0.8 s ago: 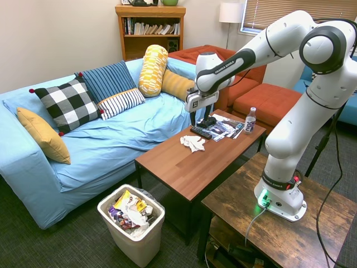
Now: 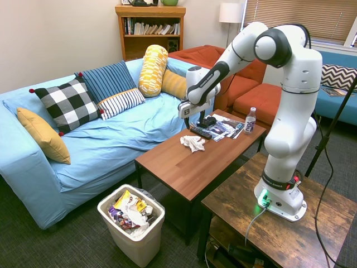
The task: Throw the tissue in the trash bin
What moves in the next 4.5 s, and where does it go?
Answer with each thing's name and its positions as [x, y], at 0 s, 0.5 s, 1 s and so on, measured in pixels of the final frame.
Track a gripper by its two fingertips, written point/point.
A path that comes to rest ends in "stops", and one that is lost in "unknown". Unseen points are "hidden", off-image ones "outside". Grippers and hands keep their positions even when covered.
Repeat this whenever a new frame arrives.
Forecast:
crumpled white tissue: [193, 143] [193, 143] [193, 143] [193, 143] [193, 143] [191, 141] [181, 143] [162, 163] [143, 197] [140, 201]
robot gripper: [189, 128]/[201, 123] [188, 137]/[200, 132] [188, 144]/[199, 139] [188, 144]/[196, 140] [189, 143]/[194, 140] [188, 140]/[191, 139] [179, 142]/[181, 140] [158, 162]/[161, 160] [138, 196]/[140, 194] [134, 201]/[136, 197]

